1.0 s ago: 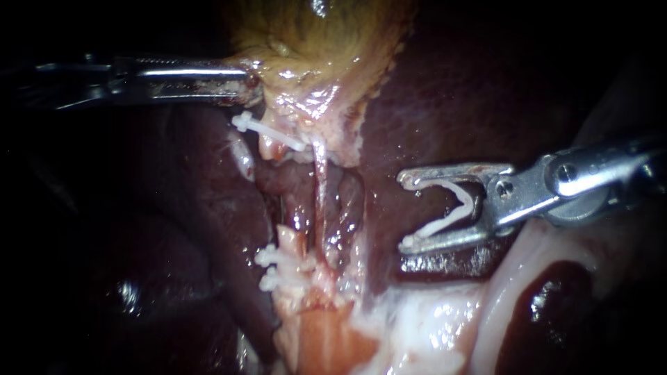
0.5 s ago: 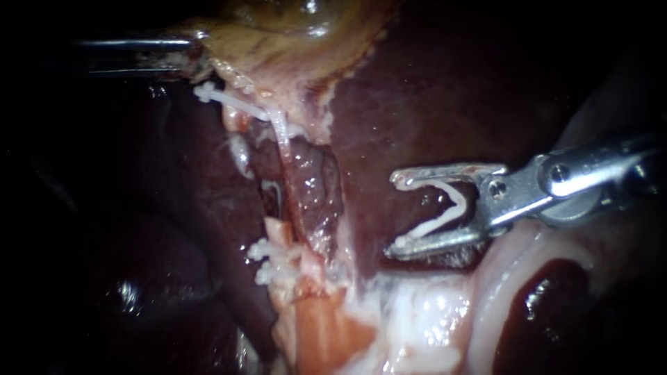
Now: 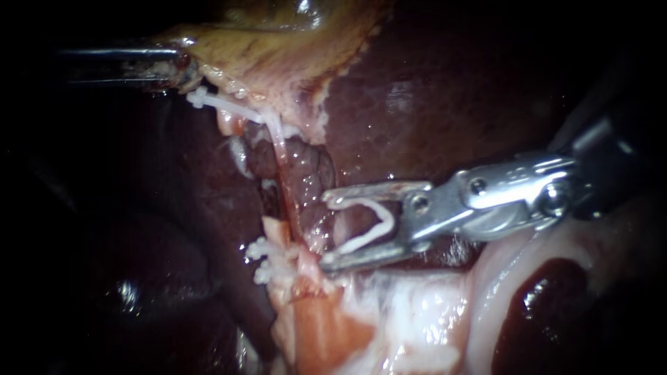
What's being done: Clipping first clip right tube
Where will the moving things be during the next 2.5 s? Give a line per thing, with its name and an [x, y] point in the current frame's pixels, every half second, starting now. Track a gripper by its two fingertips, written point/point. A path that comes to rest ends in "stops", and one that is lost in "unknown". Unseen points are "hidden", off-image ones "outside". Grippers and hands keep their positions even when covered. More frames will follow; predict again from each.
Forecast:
white surgical clip: [364, 223] [299, 273] [299, 281] stops
right gripper: [324, 197]/[322, 265] [248, 254]/[260, 315] [250, 269]/[258, 317] [252, 284]/[257, 319] [252, 292]/[256, 314] [251, 291]/[254, 306]

